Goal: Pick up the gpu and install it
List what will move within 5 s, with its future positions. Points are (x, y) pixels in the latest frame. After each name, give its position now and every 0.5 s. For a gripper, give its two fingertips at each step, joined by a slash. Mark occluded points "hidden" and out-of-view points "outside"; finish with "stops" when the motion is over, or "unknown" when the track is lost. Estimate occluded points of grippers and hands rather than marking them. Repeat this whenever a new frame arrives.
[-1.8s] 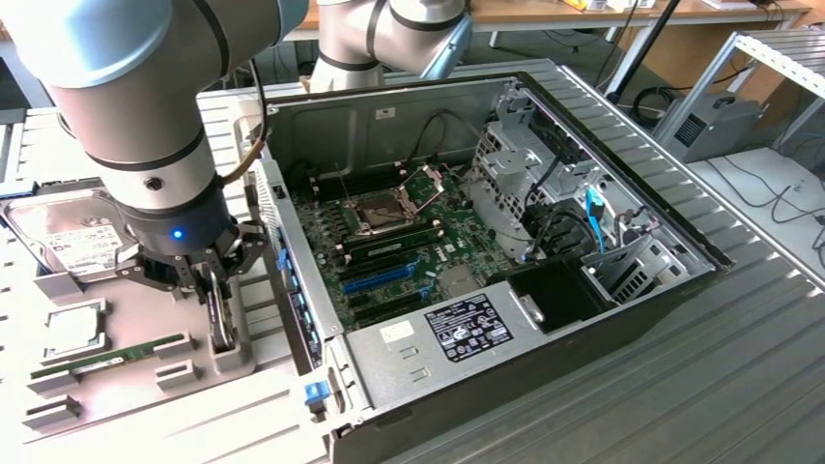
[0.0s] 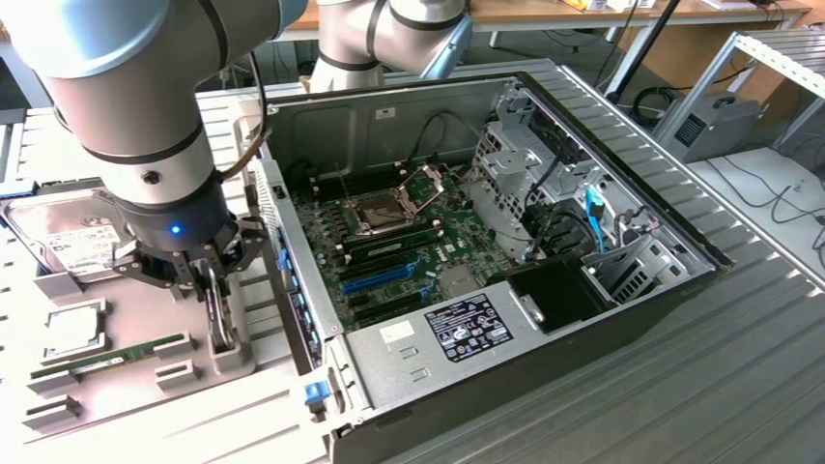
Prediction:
graphics card: (217, 303) (215, 300) (213, 296) (211, 289) (209, 283) (208, 282) (207, 280) (206, 278) (206, 278) (205, 276) (203, 270)
gripper: (224, 285)/(207, 289) (222, 280)/(205, 284) (220, 276)/(203, 280) (218, 270)/(201, 274) (215, 262)/(197, 266) (215, 259)/(197, 264) (214, 258)/(196, 263) (214, 258)/(196, 262) (214, 258)/(196, 262) (213, 256)/(195, 260) (211, 250)/(193, 254)

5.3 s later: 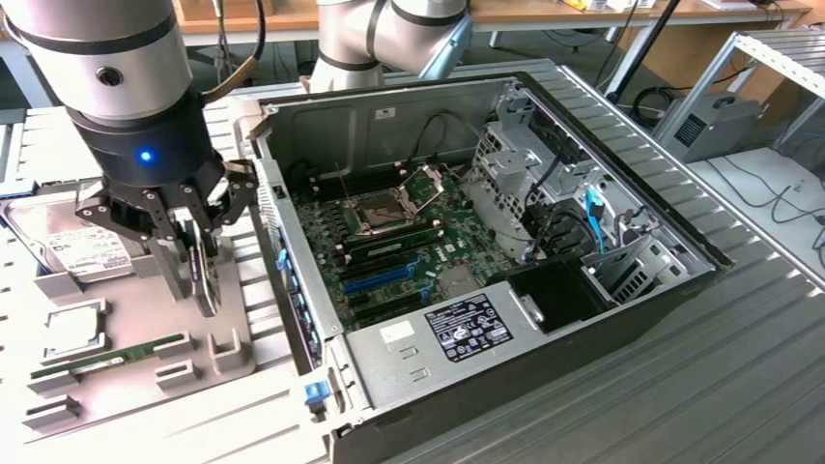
graphics card: (201, 267) (198, 259) (196, 251) (193, 243) (191, 236) (189, 230) (187, 224) (185, 217) (182, 208) (179, 200) (177, 195)
gripper: (210, 246)/(191, 250) (207, 238)/(188, 243) (204, 229)/(184, 234) (200, 219)/(180, 223) (197, 211)/(176, 215) (196, 206)/(175, 210) (194, 201)/(173, 205) (190, 190)/(168, 194) (187, 180)/(164, 184) (183, 169)/(159, 173) (181, 163)/(157, 167)

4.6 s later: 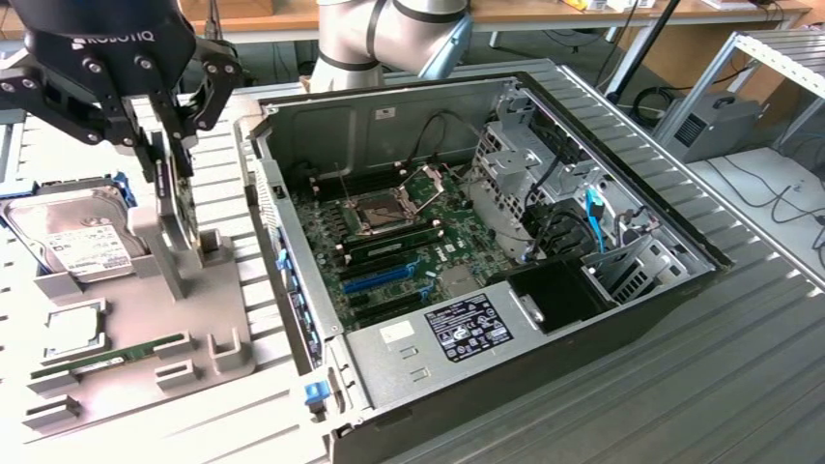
graphics card: (178, 197) (177, 194) (179, 192) (182, 189) (195, 185) (209, 179) (224, 171) (240, 164) (274, 156) (305, 151) (322, 148)
gripper: (182, 167)/(159, 171) (181, 163)/(157, 167) (181, 163)/(157, 167) (187, 161)/(163, 165) (201, 156)/(178, 160) (215, 153)/(192, 157) (235, 150)/(212, 153) (251, 147)/(229, 151) (282, 142)/(261, 145) (306, 138)/(286, 141) (349, 131)/(330, 134)

